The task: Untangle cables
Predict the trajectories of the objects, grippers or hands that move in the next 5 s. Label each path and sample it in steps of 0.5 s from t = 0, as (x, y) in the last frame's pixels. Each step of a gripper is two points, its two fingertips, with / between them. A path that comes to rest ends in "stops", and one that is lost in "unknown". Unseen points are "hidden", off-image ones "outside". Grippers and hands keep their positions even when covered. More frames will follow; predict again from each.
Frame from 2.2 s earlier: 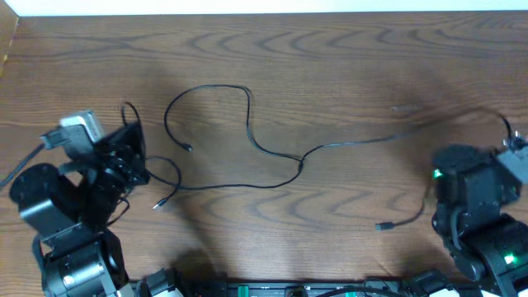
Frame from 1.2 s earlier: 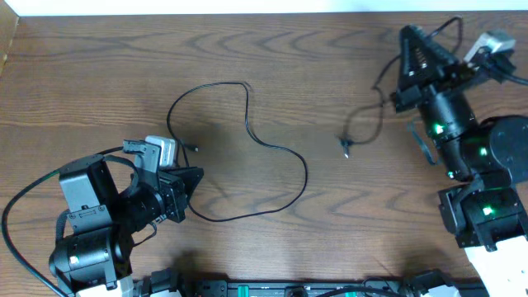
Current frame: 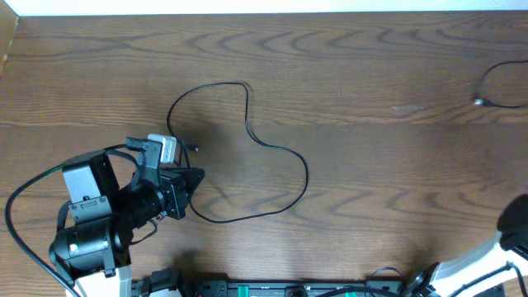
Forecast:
short black USB cable: (500, 86) hidden (499, 168) (494, 182) (489, 195) (488, 198) (488, 198) hidden hidden hidden hidden
robot's right gripper: outside outside outside outside outside (467, 87)/(493, 124) (462, 148)/(491, 177) (501, 166)/outside (464, 176)/(481, 217) (471, 195)/(471, 233) (480, 183)/(480, 219)

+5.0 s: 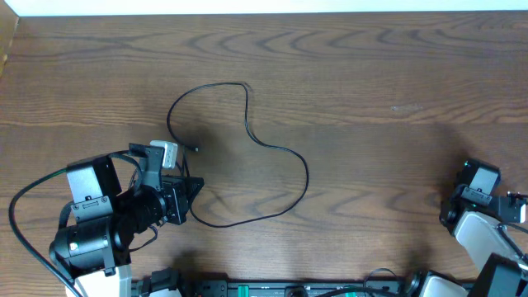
short black USB cable: hidden (488, 198) (488, 198) (489, 186) (490, 174) (490, 165) (490, 165) (490, 165) hidden hidden hidden
robot's right gripper: (480, 183)/(480, 219) (514, 211)/(509, 230) (505, 203)/(501, 221) (511, 185)/(508, 199) (504, 178)/(504, 178) outside (444, 108)/(434, 122) (416, 105)/(418, 95) (407, 114)/(420, 132) (475, 145)/(505, 179) (491, 164)/(483, 204)

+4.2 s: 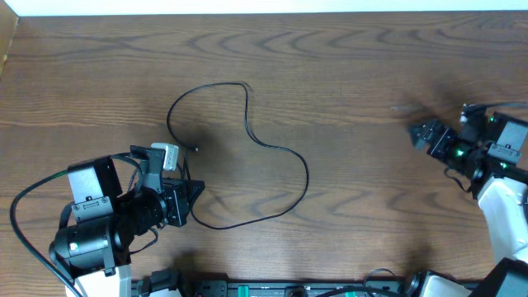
short black USB cable: hidden hidden hidden (490, 165) (490, 164) (490, 162) (490, 155) (491, 144) (491, 134) stops
robot's right gripper: (415, 126)/(445, 143) (486, 162)/(503, 203) (501, 155)/(488, 195) (491, 155)/(481, 186) (486, 159)/(483, 172) (499, 168)/(497, 176) (502, 159)/(502, 159) outside outside outside outside

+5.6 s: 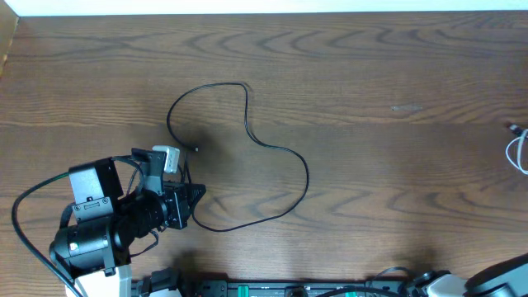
short black USB cable: (518, 131) (516, 151) (506, 158) (505, 161) (504, 162) (504, 162) (504, 162) (508, 165) (510, 167) (517, 177) hidden
robot's right gripper: outside outside outside outside outside (483, 154)/(485, 159) (469, 158)/(476, 166) (486, 157)/(508, 171) (490, 164)/(505, 173) (501, 165)/(505, 168) outside

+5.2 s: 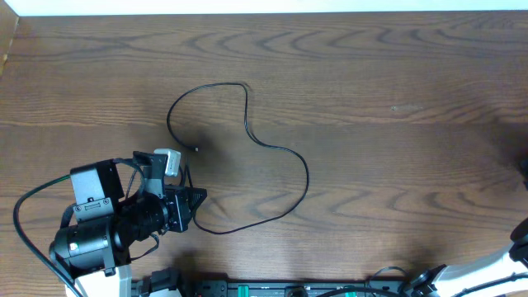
robot's left gripper: (204, 190)/(205, 190) (204, 190)/(205, 190) (196, 190)/(209, 191) (190, 170)/(200, 172) (162, 143)/(170, 143) (111, 161)/(119, 158) (114, 173)/(122, 170) (117, 175)/(126, 172) (117, 175)/(126, 173) (119, 178)/(127, 175) (120, 180)/(128, 177)
robot's right gripper: outside (516, 83)/outside (400, 79)/(403, 82) (303, 125)/(301, 119) (230, 182)/(249, 170) (207, 195)/(236, 178) (200, 176)/(228, 161) (193, 169)/(222, 156) (175, 182)/(207, 169) (196, 164)/(208, 161) (192, 149)/(225, 145)

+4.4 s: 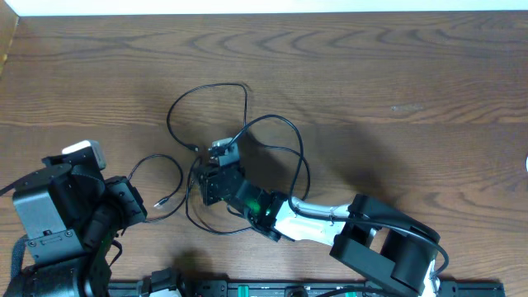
long black cable: (216, 167) (216, 167) (216, 167) (226, 164) (263, 145) (300, 125) stops
robot's right gripper: (195, 167)/(203, 164) (204, 151)/(221, 149) (173, 163)/(203, 156) (196, 195)/(201, 194) (263, 114)/(263, 114) (277, 115)/(291, 114) (295, 131)/(332, 120) (290, 107)/(327, 96) (287, 102)/(323, 92) (303, 101)/(337, 93) (315, 96)/(318, 96)

